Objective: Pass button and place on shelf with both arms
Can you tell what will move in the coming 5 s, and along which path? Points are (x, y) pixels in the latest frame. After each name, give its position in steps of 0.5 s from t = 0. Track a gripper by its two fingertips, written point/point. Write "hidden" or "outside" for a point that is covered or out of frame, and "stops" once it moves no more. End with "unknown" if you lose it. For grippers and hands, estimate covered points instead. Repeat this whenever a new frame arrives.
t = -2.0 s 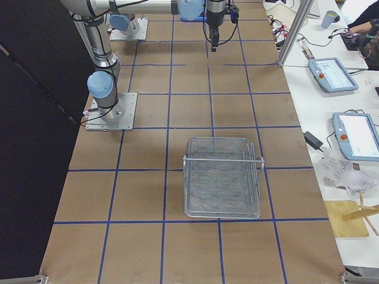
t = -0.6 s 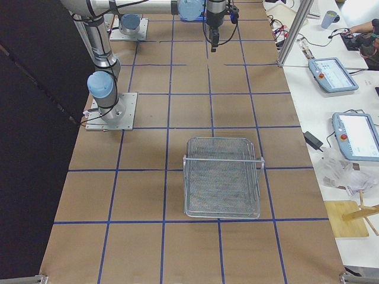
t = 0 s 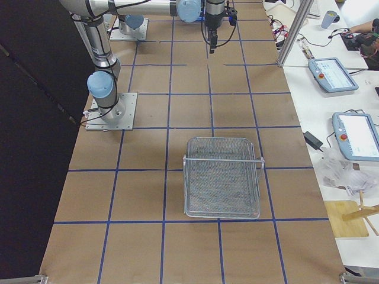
robot's left gripper: (202, 4)/(202, 10) (202, 7)/(201, 13) (199, 10)/(199, 15) (197, 12)/(196, 18) (197, 12)/(197, 17) (199, 11)/(198, 16) (199, 13)/(198, 16) (201, 9)/(200, 12) outside outside outside/(211, 0)
robot's right gripper: (210, 41)/(212, 53) (210, 41)/(212, 53) (210, 40)/(212, 52) (211, 41)/(212, 53) (211, 41)/(212, 53) (211, 40)/(212, 52) (211, 40)/(212, 53) (211, 41)/(212, 53) (211, 41)/(213, 53) (213, 40)/(216, 53) (212, 40)/(220, 54)

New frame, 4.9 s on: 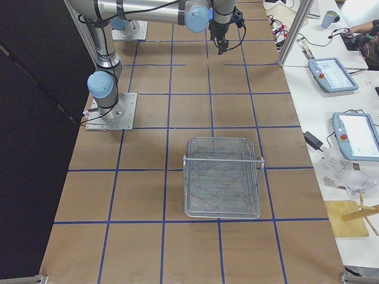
robot's left gripper: outside (216, 7)/(209, 8) (216, 15)/(209, 16) (215, 20)/(208, 20) stops
robot's right gripper: (213, 40)/(220, 54) (211, 47)/(223, 59) (211, 50)/(224, 59) (210, 42)/(224, 49) (203, 35)/(219, 40) (193, 21)/(209, 25) (193, 18)/(210, 20) (201, 17)/(217, 19) (205, 16)/(221, 19) (202, 14)/(218, 18) (205, 16)/(218, 20)

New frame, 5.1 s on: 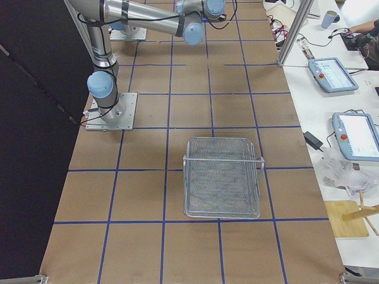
red push button: hidden hidden hidden hidden hidden (225, 92) (224, 121) (223, 149) (222, 151) stops
robot's left gripper: (215, 19)/(208, 19) (216, 19)/(209, 19) (222, 15)/(206, 16) (222, 9)/(206, 11) (220, 0)/(204, 2) outside outside outside outside stops
robot's right gripper: (206, 17)/(217, 20) (208, 17)/(215, 19) (209, 17)/(216, 18) (214, 33)/(221, 34) (222, 60)/(229, 61) (223, 97)/(232, 97) (226, 133)/(235, 134) (219, 152)/(228, 154) (212, 146)/(229, 150) (209, 119)/(231, 123) (214, 68)/(231, 76)

